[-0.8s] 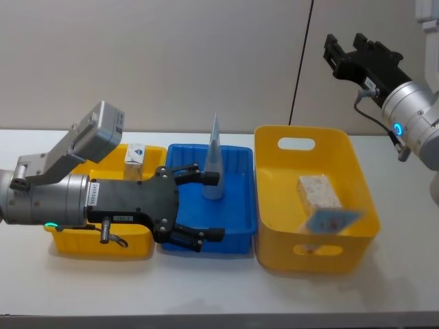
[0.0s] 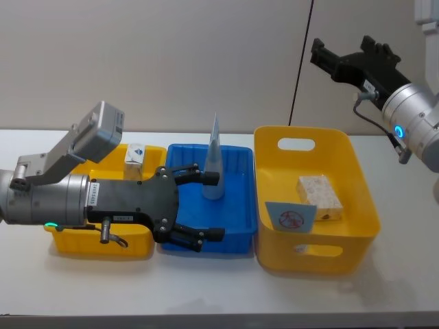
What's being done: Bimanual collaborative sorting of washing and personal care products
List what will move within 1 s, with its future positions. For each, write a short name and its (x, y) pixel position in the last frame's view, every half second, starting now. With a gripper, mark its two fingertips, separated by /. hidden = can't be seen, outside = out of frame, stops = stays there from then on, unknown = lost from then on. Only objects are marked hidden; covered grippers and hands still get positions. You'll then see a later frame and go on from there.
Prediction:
light blue tube with red logo: (294, 224) (303, 214) (307, 217)
robot's right gripper: (315, 43)/(363, 38) (299, 76)/(343, 66) (291, 122)/(333, 105)

